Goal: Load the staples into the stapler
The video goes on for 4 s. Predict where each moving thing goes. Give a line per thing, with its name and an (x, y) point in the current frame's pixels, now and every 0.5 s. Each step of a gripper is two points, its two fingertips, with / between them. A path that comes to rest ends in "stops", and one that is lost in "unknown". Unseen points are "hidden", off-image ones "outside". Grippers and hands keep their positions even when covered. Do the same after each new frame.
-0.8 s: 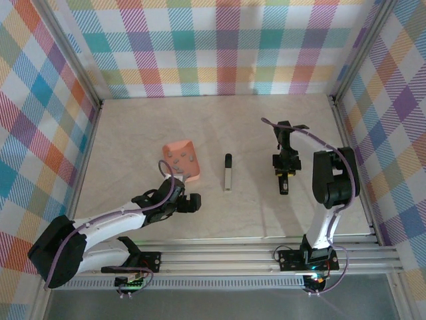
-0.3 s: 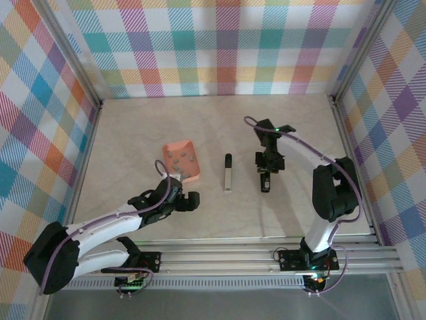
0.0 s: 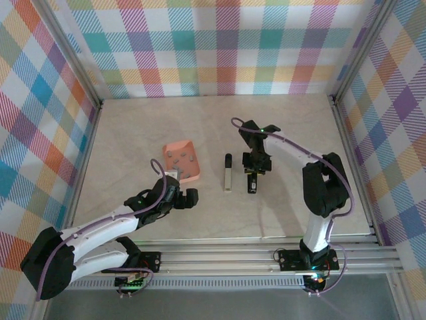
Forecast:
pink tray of staples: (181, 161) (181, 161) (181, 161) (182, 161) (186, 162) (194, 164) stops
robot's left gripper: (171, 193)/(193, 193) (165, 187)/(186, 183) (152, 171)/(172, 162) (160, 159)/(179, 150) (176, 153)/(194, 145) (172, 150)/(192, 144) (130, 158)/(154, 153) (132, 165)/(155, 163) (134, 160)/(156, 158)
robot's right gripper: (251, 172)/(256, 173) (245, 172)/(251, 172) (242, 165)/(255, 167) (247, 164)/(261, 166) (254, 167)/(269, 170) (259, 165)/(282, 170) (280, 155)/(304, 157) (279, 155)/(301, 154) (280, 153)/(302, 152)

